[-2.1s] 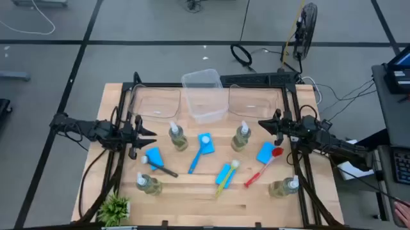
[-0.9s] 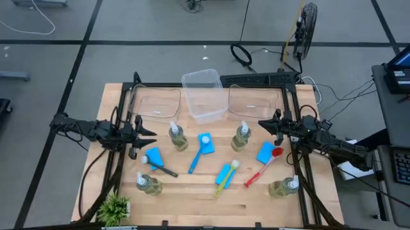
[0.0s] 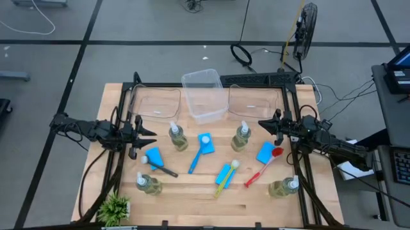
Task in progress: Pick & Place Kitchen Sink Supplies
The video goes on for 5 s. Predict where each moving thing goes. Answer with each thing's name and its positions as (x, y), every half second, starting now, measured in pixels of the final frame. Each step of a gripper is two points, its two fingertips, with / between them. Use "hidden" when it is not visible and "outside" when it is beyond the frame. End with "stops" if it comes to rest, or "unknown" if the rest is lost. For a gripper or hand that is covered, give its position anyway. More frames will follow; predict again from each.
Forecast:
robot's right gripper: (256, 125)/(256, 125) (256, 125)/(256, 125) (256, 125)/(256, 125) (256, 125)/(256, 125) (256, 125)/(256, 125) (257, 124)/(257, 123) (265, 119)/(264, 115) (252, 126)/(251, 116) (250, 132)/(248, 123) (245, 133)/(243, 122) (241, 135)/(239, 124)

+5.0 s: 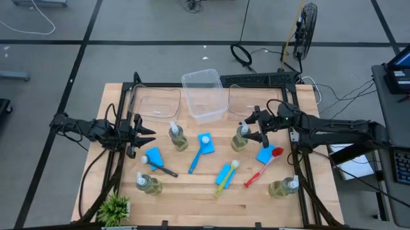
soap pump bottle: (241, 138) (241, 138) (241, 138) (239, 136) (237, 129) (230, 125) (228, 126) (226, 128) (226, 128) (224, 127) (223, 125)
robot's left gripper: (157, 134)/(156, 139) (157, 134)/(156, 139) (157, 134)/(156, 139) (157, 134)/(155, 138) (147, 114)/(145, 118) (153, 106)/(152, 110) (194, 105)/(196, 111) (217, 114)/(220, 125) (225, 118)/(228, 130) (228, 115)/(231, 127) (228, 114)/(230, 123)
robot's right gripper: (241, 135)/(239, 124) (239, 134)/(238, 126) (238, 129)/(238, 125) (238, 123)/(238, 120) (241, 114)/(240, 110) (231, 108)/(230, 104) (227, 109)/(226, 105) (227, 113)/(226, 109) (226, 114)/(224, 110) (220, 115)/(219, 111) (219, 114)/(218, 110)

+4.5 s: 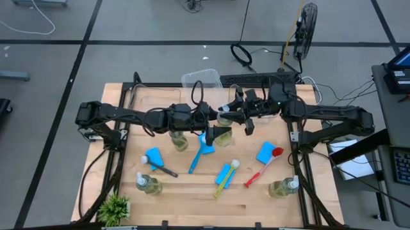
soap pump bottle: (224, 127) (223, 125) (223, 122) (219, 112) (204, 83) (200, 76) (198, 77) (196, 78) (194, 80) (193, 82) (193, 84)
robot's left gripper: (228, 115)/(231, 127) (228, 114)/(230, 123) (226, 109)/(230, 118) (221, 100)/(227, 109) (203, 68)/(212, 73) (195, 63)/(205, 65) (194, 64)/(204, 66) (190, 67)/(199, 69) (190, 68)/(200, 70) (188, 70)/(200, 72) (188, 71)/(201, 73)
robot's right gripper: (220, 115)/(219, 111) (219, 114)/(218, 110) (219, 113)/(217, 104) (224, 112)/(222, 101) (232, 112)/(230, 101) stops

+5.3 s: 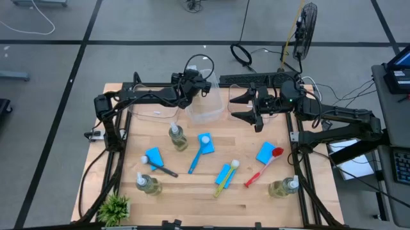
robot's left gripper: (188, 70)/(201, 74) (188, 69)/(201, 74) (188, 69)/(201, 75) (188, 68)/(200, 75) (186, 67)/(197, 75) (183, 67)/(194, 74) (179, 62)/(193, 69) (178, 63)/(194, 72) (179, 93)/(193, 107) (176, 123)/(184, 138) (162, 123)/(173, 135)

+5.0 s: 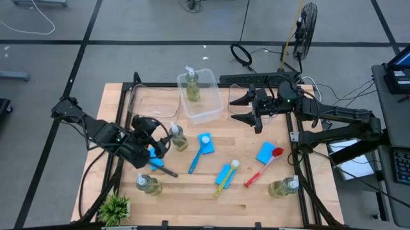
soap pump bottle: (178, 137) (178, 137) (178, 137) (178, 137) (179, 137) (183, 135) (191, 132) (202, 132) (206, 132) stops
robot's left gripper: (162, 123)/(173, 135) (166, 127)/(177, 138) (169, 122)/(181, 132) (172, 121)/(184, 131) (177, 123)/(186, 130) (181, 125)/(185, 128) (190, 118)/(194, 122) (202, 112)/(205, 117) (205, 112)/(207, 116) stops
robot's right gripper: (231, 116)/(230, 105) (231, 116)/(230, 105) (231, 116)/(230, 105) (231, 116)/(230, 105) (231, 116)/(230, 105) (231, 116)/(230, 105) (232, 126)/(228, 114) (222, 137)/(218, 122) (214, 137)/(209, 121) (208, 133)/(204, 118) (201, 135)/(198, 120)

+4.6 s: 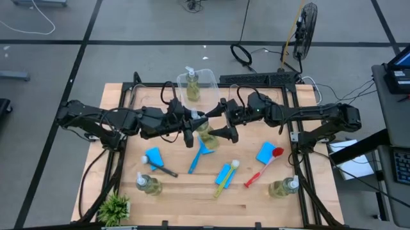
soap pump bottle: (206, 132) (207, 131) (207, 131) (208, 127) (210, 103) (212, 81) (210, 78) (207, 75) (201, 76) stops
robot's left gripper: (206, 112)/(208, 116) (208, 113)/(210, 118) (209, 111)/(211, 115) (206, 105)/(211, 114) (192, 90)/(199, 104) (191, 95)/(198, 108) (188, 95)/(195, 108) (181, 86)/(189, 97) (183, 89)/(190, 100) stops
robot's right gripper: (208, 132)/(204, 117) (201, 135)/(198, 121) (200, 131)/(199, 122) (200, 126)/(200, 120) (203, 96)/(204, 90) (208, 71)/(212, 66) (204, 70)/(208, 66) (202, 71)/(207, 67) (195, 73)/(200, 68) (196, 74)/(201, 69) (197, 74)/(203, 70)

